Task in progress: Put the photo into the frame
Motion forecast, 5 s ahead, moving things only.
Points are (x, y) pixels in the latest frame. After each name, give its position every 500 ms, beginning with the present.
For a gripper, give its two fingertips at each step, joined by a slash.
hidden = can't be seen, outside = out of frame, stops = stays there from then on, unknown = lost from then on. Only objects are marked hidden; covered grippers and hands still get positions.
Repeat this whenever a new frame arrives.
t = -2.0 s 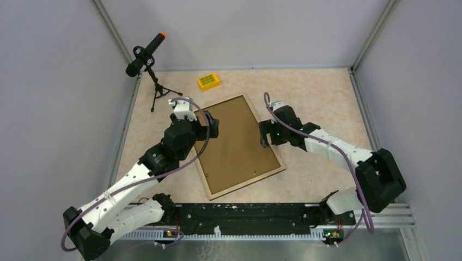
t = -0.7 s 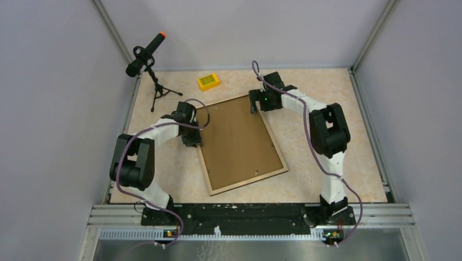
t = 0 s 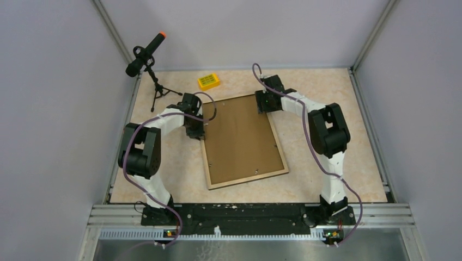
robot's left gripper: (201, 139)/(203, 139) (201, 139)/(203, 139) (201, 139)/(203, 139) (201, 139)/(203, 139) (201, 139)/(203, 139) (201, 139)/(203, 139) (201, 139)/(204, 139) (201, 139)/(204, 139) (198, 128)/(211, 126) (199, 120)/(212, 121) (199, 119)/(213, 121)
robot's right gripper: (260, 111)/(271, 109) (260, 108)/(267, 107) (259, 107)/(270, 106) (257, 109)/(266, 107) (259, 110)/(269, 107) (261, 111)/(268, 109) (267, 111)/(268, 110) (263, 114)/(274, 111) (262, 136)/(282, 135) (278, 166)/(290, 178) (275, 171)/(279, 177)

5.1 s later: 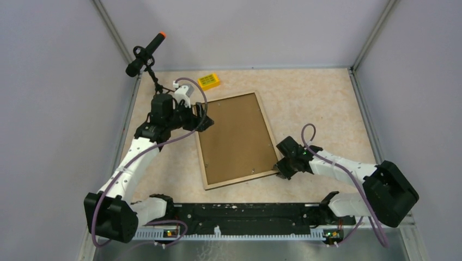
wooden picture frame: (235, 138) (236, 147) (231, 148) (231, 150) (231, 151) (231, 151) (231, 151) (230, 151) (230, 151) (230, 150) (228, 140)
robot's right gripper: (275, 171)/(277, 173) (293, 152)/(293, 153) (279, 124)/(280, 124) (268, 133)/(281, 131) (273, 142)/(285, 140) (272, 140)/(283, 139) (277, 139)/(279, 139) (272, 137)/(281, 137) (272, 150)/(282, 149) (278, 152)/(279, 152) (273, 125)/(274, 125)

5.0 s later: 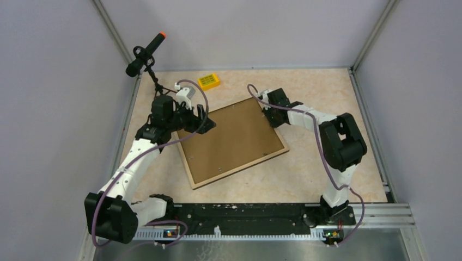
wooden picture frame: (228, 139) (228, 136) (228, 136) (228, 136) (228, 136) (237, 131) (239, 133) (241, 135) (241, 135) (245, 136) (245, 136)
robot's left gripper: (202, 121)/(215, 124) (202, 120)/(215, 123) (202, 120)/(215, 123) (201, 119)/(214, 123) (202, 120)/(215, 123) (203, 120)/(215, 124) (204, 128)/(217, 128) (199, 137)/(211, 131) (202, 133)/(214, 127) (207, 138)/(215, 134) (207, 141)/(214, 137)
robot's right gripper: (273, 124)/(273, 123) (262, 115)/(274, 109) (257, 143)/(269, 149) (257, 151)/(266, 159) (264, 151)/(264, 151) (276, 133)/(277, 134) (277, 125)/(278, 125) (277, 115)/(288, 115) (274, 111)/(284, 114) (276, 112)/(284, 114) (280, 112)/(283, 113)

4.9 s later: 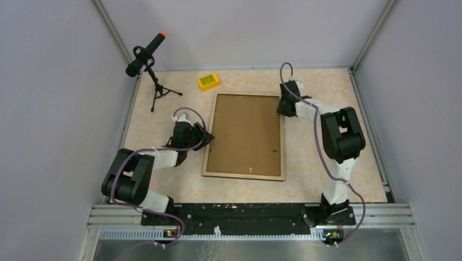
robot's left gripper: (207, 141)/(214, 137) (207, 142)/(215, 137) (207, 147)/(217, 142) (206, 150)/(216, 145) stops
robot's right gripper: (280, 112)/(283, 113) (273, 110)/(286, 112) (271, 133)/(285, 135) (268, 136)/(282, 137) (272, 147)/(284, 149) (275, 148)/(283, 149) (279, 148)/(283, 149) (276, 152)/(284, 152) (280, 152)/(284, 151) (278, 151)/(287, 151) (280, 150)/(283, 150)

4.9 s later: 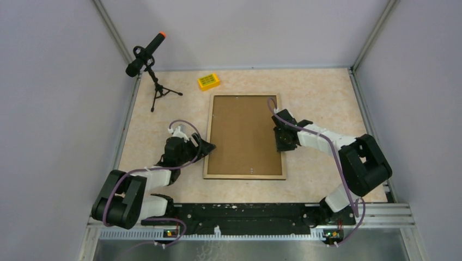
wooden picture frame: (245, 136) (245, 136) (245, 131) (254, 129) (256, 128) (256, 128) (256, 128) (255, 129) (249, 131) (244, 137) (240, 144)
robot's left gripper: (206, 151)/(215, 146) (206, 150)/(217, 143) (209, 148)/(221, 143) (239, 176)/(251, 174) (235, 177)/(249, 177) (214, 160)/(231, 161) stops
robot's right gripper: (279, 150)/(283, 150) (276, 150)/(283, 149) (270, 141)/(283, 139) (259, 127)/(271, 123) (249, 124)/(263, 122) (288, 144)/(302, 152) (296, 154)/(302, 160) (296, 152)/(299, 155) (296, 145)/(298, 146) (283, 131)/(285, 131) (277, 134)/(292, 139)

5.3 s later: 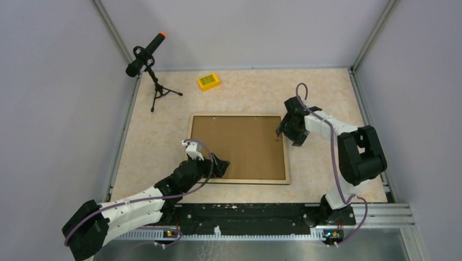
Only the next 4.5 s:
robot's left gripper: (213, 160)/(228, 161) (211, 161)/(227, 161) (187, 140)/(204, 132) (177, 144)/(192, 133) (180, 147)/(195, 136) stops

